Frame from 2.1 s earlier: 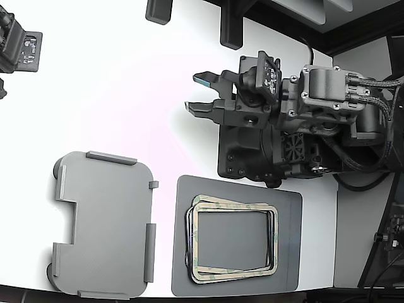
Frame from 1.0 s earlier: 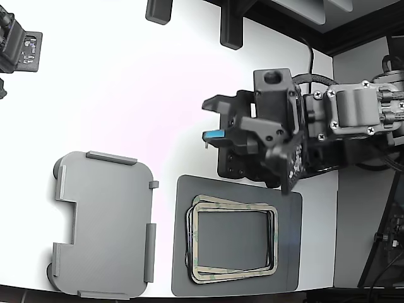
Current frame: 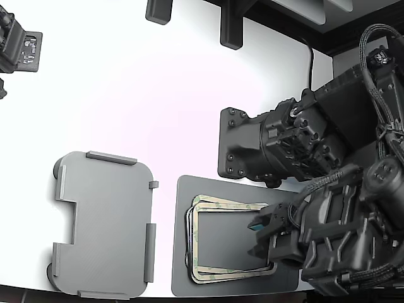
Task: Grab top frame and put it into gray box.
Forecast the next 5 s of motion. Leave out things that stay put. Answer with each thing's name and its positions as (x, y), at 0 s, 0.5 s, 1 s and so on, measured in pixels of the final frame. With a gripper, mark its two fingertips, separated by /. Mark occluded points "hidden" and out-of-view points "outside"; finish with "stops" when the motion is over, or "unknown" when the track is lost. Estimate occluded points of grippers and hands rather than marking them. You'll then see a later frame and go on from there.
beige rectangular frame: (236, 240) (236, 240) (236, 240) (236, 240) (236, 240) (236, 240) (236, 240) (236, 240) (241, 240) (255, 247) (237, 254)
black robot gripper: (248, 252)/(248, 227) (257, 265)/(256, 240) (255, 278)/(254, 254) (256, 283)/(255, 260) (255, 285)/(255, 264) (252, 282)/(253, 267) (252, 281)/(253, 269) (250, 277)/(250, 269) (254, 278)/(255, 271) (259, 293)/(261, 287) (222, 262)/(222, 256)

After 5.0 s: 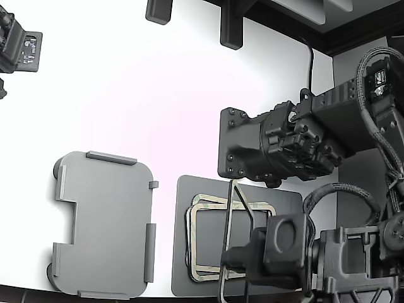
beige rectangular frame: (237, 254) (157, 257) (121, 231) (112, 234) (112, 229) (110, 227) (109, 224) (108, 224) stops
black robot gripper: (222, 262)/(222, 256) (175, 204)/(172, 211) (154, 202)/(153, 208) (146, 215)/(146, 220) (146, 210)/(146, 215) (145, 208)/(144, 213) (143, 204)/(143, 209) (142, 204)/(141, 209) (141, 203)/(141, 210) (130, 192)/(131, 212) (147, 157)/(145, 182)

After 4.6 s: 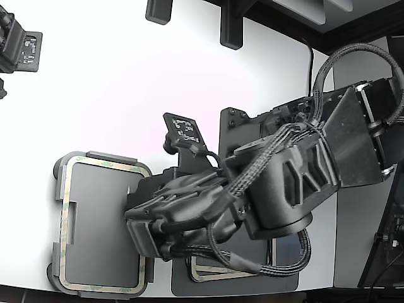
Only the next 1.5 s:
black robot gripper: (128, 189)/(129, 213) (152, 149)/(149, 174) (175, 109)/(169, 136) (194, 76)/(186, 105)

